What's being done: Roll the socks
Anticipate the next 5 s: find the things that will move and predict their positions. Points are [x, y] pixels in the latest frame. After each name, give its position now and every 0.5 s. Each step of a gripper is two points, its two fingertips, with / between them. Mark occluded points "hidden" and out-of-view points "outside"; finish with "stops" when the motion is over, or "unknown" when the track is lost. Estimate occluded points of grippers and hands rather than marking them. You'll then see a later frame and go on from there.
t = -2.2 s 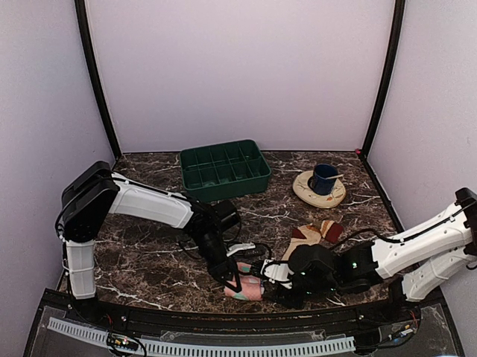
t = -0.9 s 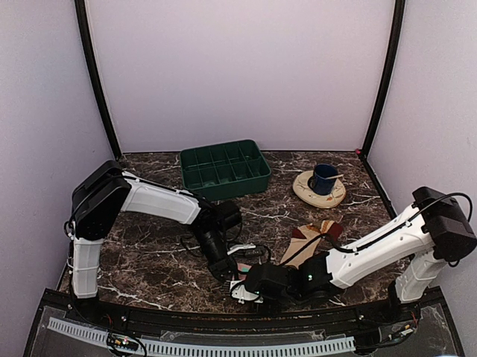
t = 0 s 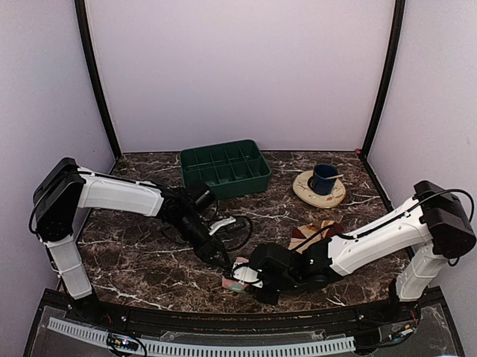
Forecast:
pink and teal sock: [241, 277] [244, 277] [248, 276] [249, 278] [250, 282] stops
robot's left gripper: [228, 265]/[230, 268] [222, 259]/[225, 263] [228, 263]/[231, 271] [234, 265]/[237, 276] [236, 268]/[237, 281] [242, 272]/[241, 286] [241, 276]/[238, 300] [241, 277]/[239, 299] [241, 271]/[241, 294] [242, 276]/[242, 294] [242, 287]/[242, 290]
robot's right gripper: [247, 290]/[248, 284] [250, 288]/[252, 283] [253, 286]/[255, 282] [254, 291]/[255, 287] [255, 294]/[255, 290] stops

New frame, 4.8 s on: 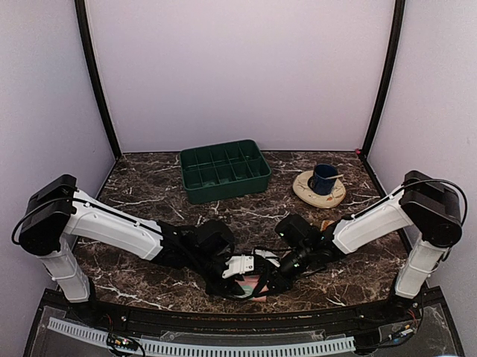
pink and teal sock: [250, 286] [250, 286] [251, 284] [251, 283] [251, 283] [251, 285] [248, 289] [245, 291] [243, 291] [239, 289] [237, 285]
robot's left gripper: [243, 282]/[242, 294] [243, 287]/[242, 291] [242, 285]/[242, 288] [242, 284]/[243, 287] [244, 286]/[244, 288] [242, 288]/[242, 290] [241, 290]/[241, 292] [241, 291]/[241, 293] [239, 291]/[239, 293] [236, 289]/[236, 291] [227, 271]/[230, 277]
robot's right gripper: [255, 295]/[255, 292] [254, 296]/[256, 291] [258, 293]/[261, 287] [268, 290]/[272, 285] [278, 272]/[284, 266] [274, 288]/[281, 275] [258, 294]/[264, 278] [252, 302]/[258, 283] [249, 300]/[253, 285] [247, 297]/[249, 287] [241, 290]/[244, 282]

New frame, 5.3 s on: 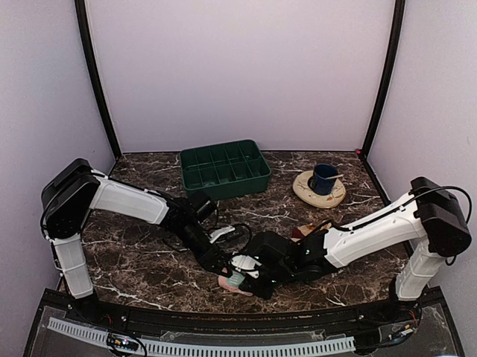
pink and teal sock: [236, 282] [238, 283] [240, 284] [242, 285] [245, 283] [245, 273] [239, 244] [235, 222] [236, 218] [238, 208] [239, 198]
green divided tray: [224, 170] [224, 170] [224, 170] [224, 170] [224, 170] [224, 170] [224, 170] [224, 170] [224, 170] [227, 180] [230, 191]
robot's left gripper: [225, 268]/[230, 274] [218, 255]/[224, 261] [210, 259]/[217, 263] [222, 266]/[229, 276] [216, 251]/[226, 263] [199, 221]/[215, 230] [162, 169]/[182, 168] [173, 170]/[187, 168] [180, 181]/[191, 180] [186, 184]/[188, 183] [188, 192]/[190, 191]
robot's right gripper: [241, 290]/[244, 282] [242, 290]/[245, 284] [245, 288]/[248, 284] [246, 289]/[249, 286] [249, 286]/[252, 282] [249, 274]/[251, 271] [246, 246]/[249, 244] [241, 224]/[244, 222] [241, 218]/[245, 216] [242, 213]/[246, 211] [243, 194]/[248, 191]

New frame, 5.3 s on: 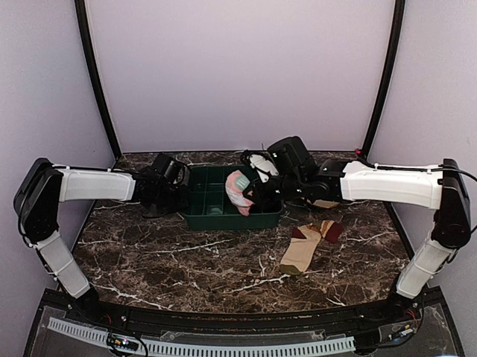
pink and teal sock: [240, 190] [233, 190] [232, 200] hidden hidden hidden [227, 208] hidden hidden [234, 213] [234, 213]
green divided tray: [232, 198] [225, 204] [223, 206] [223, 206] [223, 206] [224, 207] [225, 207] [226, 208] stops
robot's left gripper: [186, 206]/[188, 206] [183, 225]/[185, 224] [182, 232]/[184, 231] [184, 232]/[185, 231] [184, 232]/[186, 231] [184, 232]/[186, 231] [185, 232]/[187, 231] [185, 232]/[187, 231] [187, 232]/[189, 231] stops
robot's right gripper: [245, 193]/[250, 190] [240, 190]/[245, 186] [239, 201]/[243, 196] [232, 208]/[235, 203] [226, 212]/[230, 207] [229, 209]/[233, 206] [231, 211]/[236, 208] [231, 217]/[235, 214] [232, 221]/[237, 218] [235, 223]/[239, 219] [231, 221]/[241, 213]

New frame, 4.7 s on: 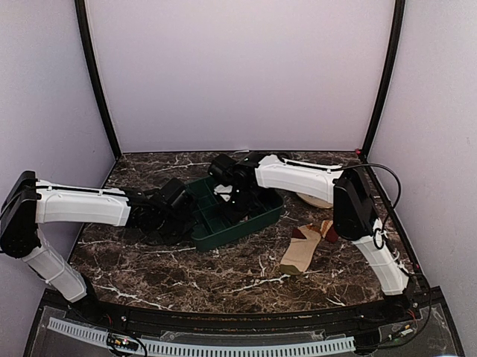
pink and teal sock: [234, 213] [234, 213] [235, 212] [238, 211] [236, 210] [226, 198] [212, 180] stops
green divided tray: [230, 208] [229, 207] [229, 207] [231, 206] [229, 204] [220, 193] [206, 176] stops
robot's left gripper: [190, 232]/[192, 231] [190, 232]/[192, 231] [190, 231]/[192, 230] [191, 229]/[203, 220] [186, 221]/[201, 210] [176, 220]/[191, 211] [177, 220]/[192, 213] [238, 232]/[252, 237] [285, 261]/[296, 271] [281, 260]/[296, 269] [289, 263]/[302, 270]
robot's right gripper: [232, 224]/[242, 216] [232, 215]/[243, 207] [248, 198]/[259, 191] [251, 222]/[260, 215] [243, 232]/[252, 226] [230, 219]/[239, 214] [216, 198]/[225, 193] [263, 185]/[276, 179] [309, 203]/[325, 199] [316, 205]/[333, 202] [316, 206]/[332, 202]

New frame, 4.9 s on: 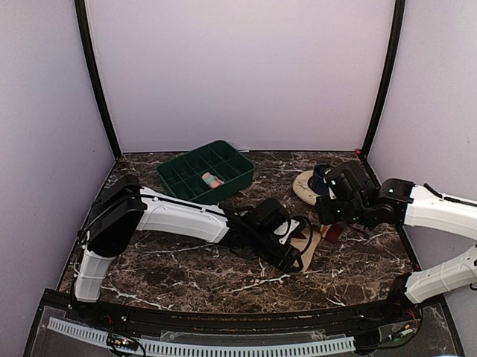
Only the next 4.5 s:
tan and maroon sock: [309, 244] [308, 244] [271, 244] [248, 238] [247, 238] [246, 239] [245, 239] [239, 239] [236, 240] [230, 241]
robot's left gripper: [288, 262]/[302, 269] [278, 263]/[292, 271] [221, 250]/[237, 261] [201, 232]/[218, 241] [201, 233]/[219, 242] [200, 235]/[217, 244] [198, 234]/[215, 243] [196, 221]/[215, 229] [195, 229]/[214, 237] [177, 226]/[197, 231]
robot's right gripper: [316, 206]/[332, 202] [313, 206]/[329, 202] [304, 214]/[320, 208] [271, 240]/[284, 229] [264, 253]/[276, 242] [266, 253]/[273, 247] [271, 249]/[271, 249] [253, 235]/[253, 235] [253, 230]/[253, 230] [229, 225]/[229, 225]

